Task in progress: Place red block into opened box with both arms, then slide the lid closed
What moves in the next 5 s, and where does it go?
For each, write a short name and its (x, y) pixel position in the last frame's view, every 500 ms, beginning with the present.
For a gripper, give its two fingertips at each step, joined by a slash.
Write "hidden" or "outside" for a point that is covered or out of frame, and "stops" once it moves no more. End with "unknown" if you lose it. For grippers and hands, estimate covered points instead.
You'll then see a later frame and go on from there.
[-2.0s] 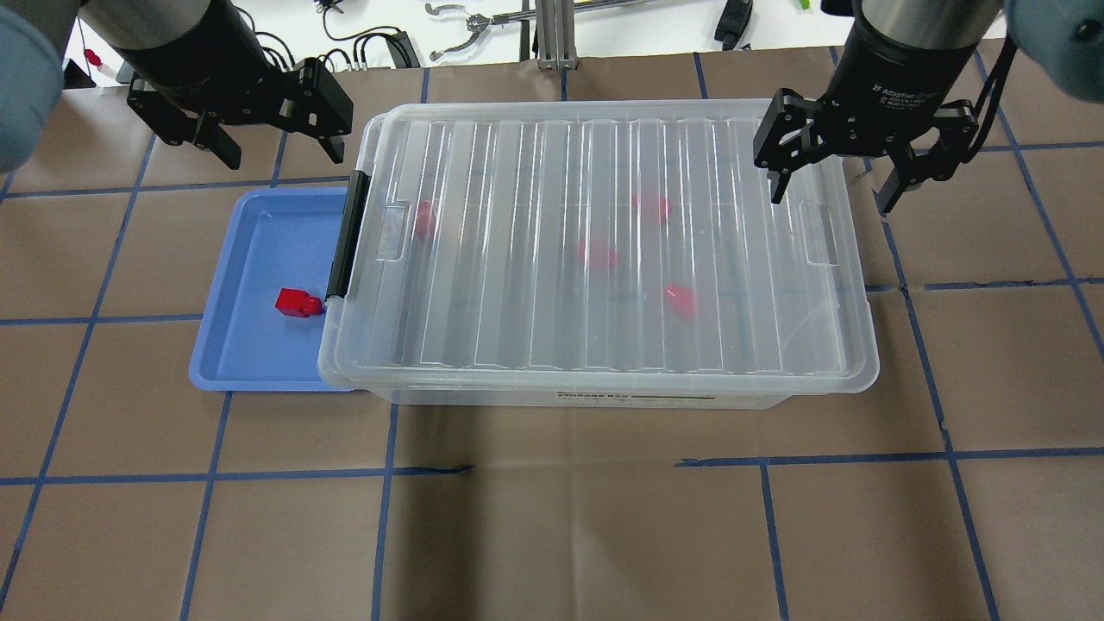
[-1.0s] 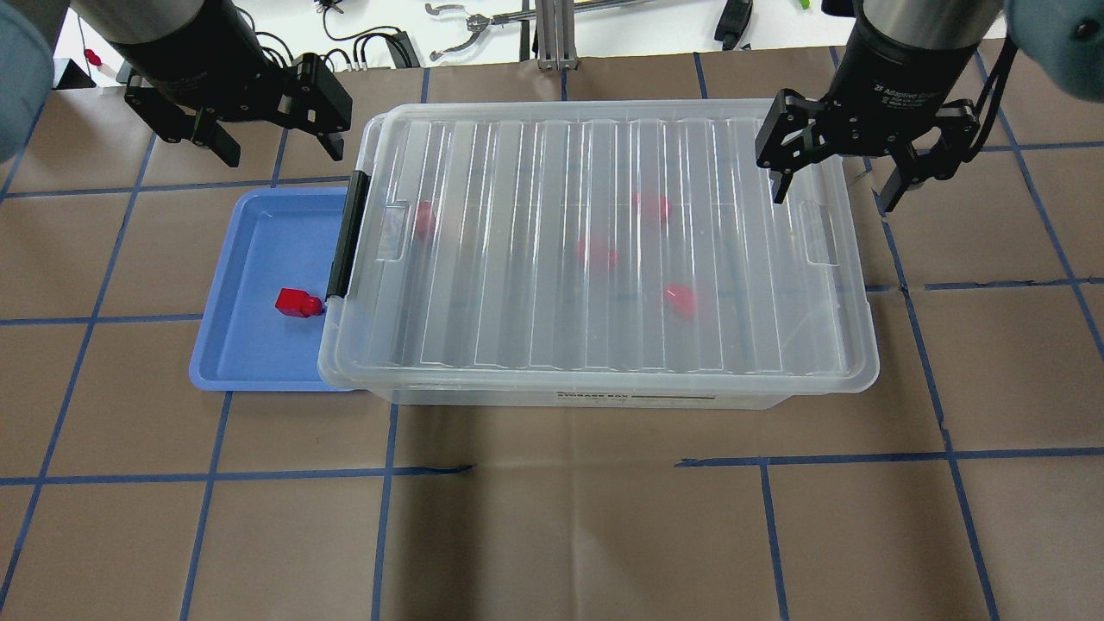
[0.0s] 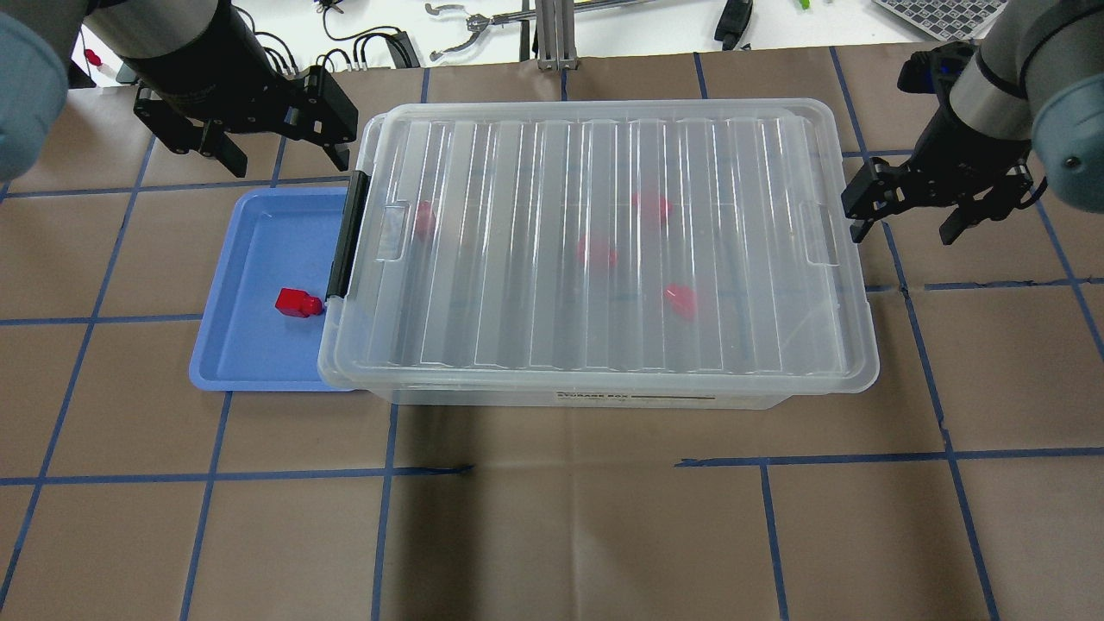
clear plastic lid: (602, 242) (602, 242) (609, 241) (619, 240) (637, 240) (660, 240) (683, 240) (707, 239) (727, 238) (757, 237) (780, 238)
robot's left gripper: (247, 169)/(341, 162) (248, 166)/(341, 160) (248, 168)/(341, 161) (247, 166)/(340, 160) (242, 163)/(337, 157) (241, 161)/(335, 159) (239, 162)/(331, 164) (238, 172)/(317, 202) (212, 172)/(257, 230) (180, 165)/(196, 233) (177, 175)/(170, 243)
robot's right gripper: (857, 234)/(940, 236) (846, 266)/(925, 269) (842, 268)/(919, 270) (850, 264)/(926, 261) (874, 261)/(951, 258) (906, 263)/(983, 259) (924, 261)/(1003, 256) (948, 263)/(1028, 258) (964, 262)/(1045, 256) (994, 258)/(1077, 252) (1023, 263)/outside

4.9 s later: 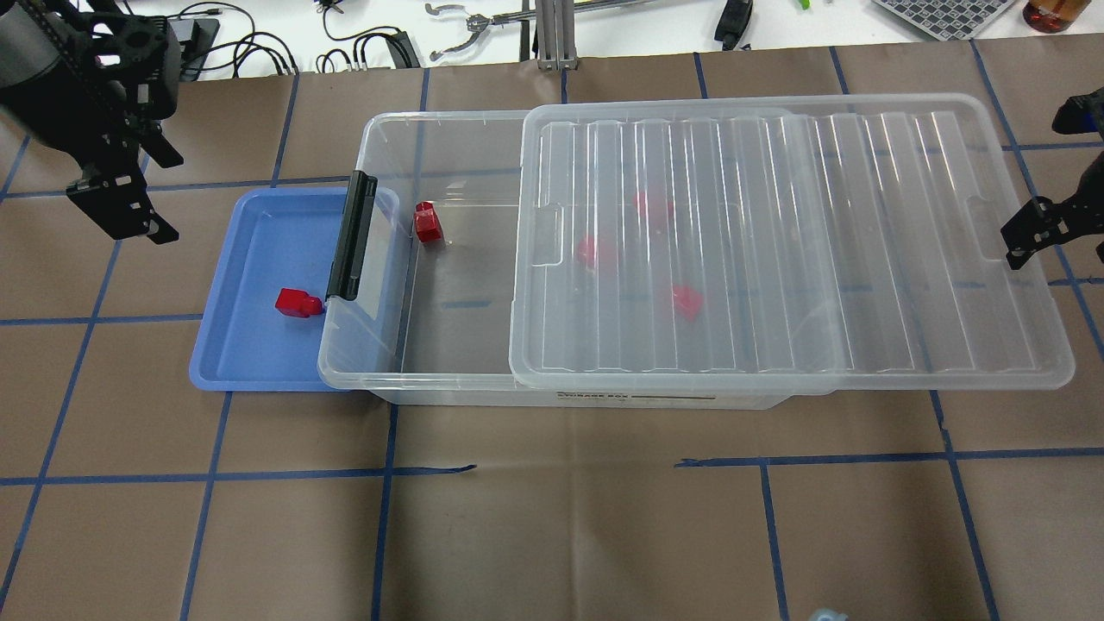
red block: (298, 304) (298, 304) (298, 304) (298, 304) (298, 304) (298, 296) (298, 288) (273, 265) (275, 240) (323, 234) (376, 243)
robot's left gripper: (173, 169)/(170, 239) (206, 200)/(198, 266) (249, 243)/(239, 303) (270, 256)/(256, 311) (286, 267)/(272, 318) (296, 278)/(283, 322) (295, 285)/(289, 304) (273, 257)/(266, 278) (250, 229)/(245, 252) (334, 224)/(334, 247) (401, 241)/(403, 262)
robot's right gripper: (1016, 261)/(1099, 256) (1034, 262)/outside (1052, 221)/outside (994, 150)/(1091, 151) (873, 129)/(973, 136) (797, 159)/(899, 166) (776, 183)/(878, 194) (776, 186)/(878, 197) (787, 187)/(890, 196) stops

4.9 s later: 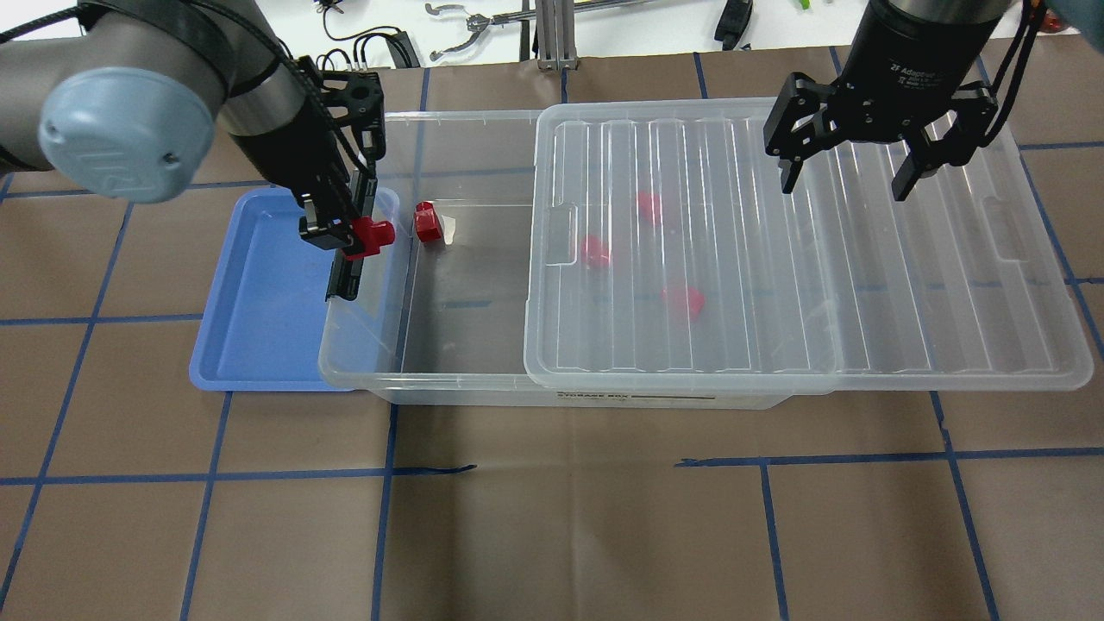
red block: (367, 236) (400, 262) (434, 288) (450, 301) stops
robot's left gripper: (386, 236)/(388, 258) (433, 258)/(434, 279) (434, 280)/(435, 300) (441, 294)/(442, 314) (439, 266)/(442, 312) (415, 216)/(421, 271) (366, 173)/(381, 235) (306, 154)/(370, 201) (270, 158)/(364, 162) (261, 162)/(357, 151) (258, 162)/(352, 153)
robot's right gripper: (789, 187)/(892, 195) (788, 185)/(891, 193) (789, 185)/(892, 192) (790, 184)/(892, 192) (790, 186)/(892, 194) (800, 183)/(902, 191) (912, 161)/(1017, 170) (1054, 165)/outside outside (1102, 273)/outside (1090, 279)/outside

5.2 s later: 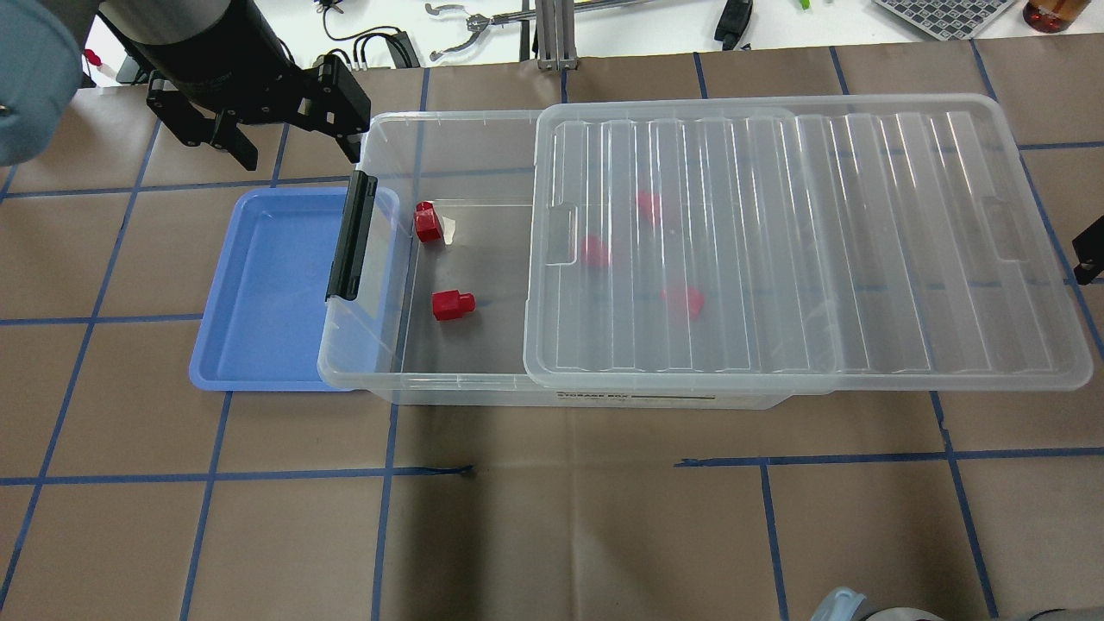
clear plastic lid: (794, 240) (794, 240) (778, 238) (763, 236) (743, 235) (722, 235) (707, 235) (692, 236) (677, 238) (663, 239) (647, 240)
robot's right gripper: (1082, 276)/outside (1063, 288)/outside (1054, 287)/outside (1029, 280)/outside (1004, 275)/(1084, 274) (989, 273)/(1068, 270) (974, 279)/(1052, 275) (955, 284)/(1032, 277) (940, 289)/(1015, 282) (927, 288)/(1000, 281) (908, 290)/(980, 281)

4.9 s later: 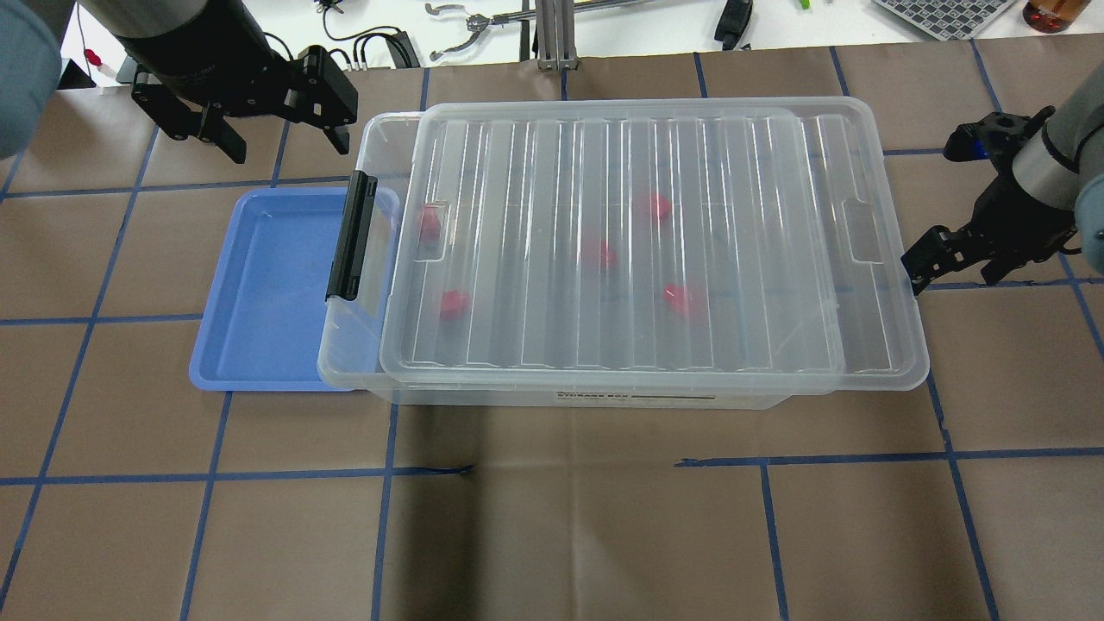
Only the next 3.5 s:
clear plastic lid: (652, 240) (634, 240) (616, 241) (604, 242) stops
robot's right gripper: (912, 288)/(984, 280) (895, 296)/(965, 285) (878, 296)/(947, 284) (865, 293)/(933, 280) (892, 249)/(966, 234) (875, 188)/(964, 185) (796, 163)/(894, 171) (771, 174)/(870, 183)

